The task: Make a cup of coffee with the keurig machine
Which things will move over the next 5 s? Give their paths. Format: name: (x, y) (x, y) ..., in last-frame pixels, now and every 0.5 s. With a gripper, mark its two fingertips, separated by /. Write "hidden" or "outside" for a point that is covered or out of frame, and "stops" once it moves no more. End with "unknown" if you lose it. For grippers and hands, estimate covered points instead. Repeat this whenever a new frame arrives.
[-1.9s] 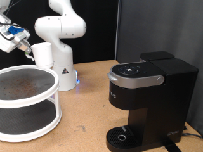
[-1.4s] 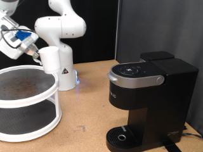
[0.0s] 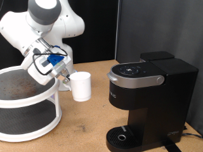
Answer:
white mug: (80, 86) (83, 98) (90, 104) (99, 109) (109, 115) (118, 123) (120, 127) stops
robot gripper: (68, 82)/(69, 79) (71, 92)/(73, 90) (79, 99)/(81, 96) (88, 103)/(90, 101) (99, 109)/(100, 106) (107, 118)/(109, 115) (107, 122)/(109, 115) (101, 122)/(105, 108) (96, 116)/(100, 102) (94, 105)/(97, 92) (93, 90)/(97, 78)

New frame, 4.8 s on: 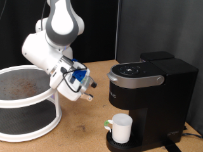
robot gripper: (92, 99)/(95, 86) (94, 76)/(99, 66) (97, 53)/(102, 47) (105, 42)/(108, 38) (116, 40)/(118, 37) (127, 38)/(127, 36) (134, 37)/(127, 34) (139, 38)/(125, 34) (141, 42)/(125, 39) (138, 47)/(124, 42) (134, 59)/(124, 55)

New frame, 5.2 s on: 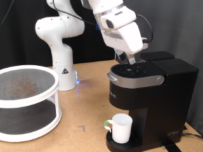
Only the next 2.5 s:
robot gripper: (132, 64)/(124, 60) (131, 65)/(128, 64) (131, 68)/(128, 67) (131, 69)/(129, 68) stops

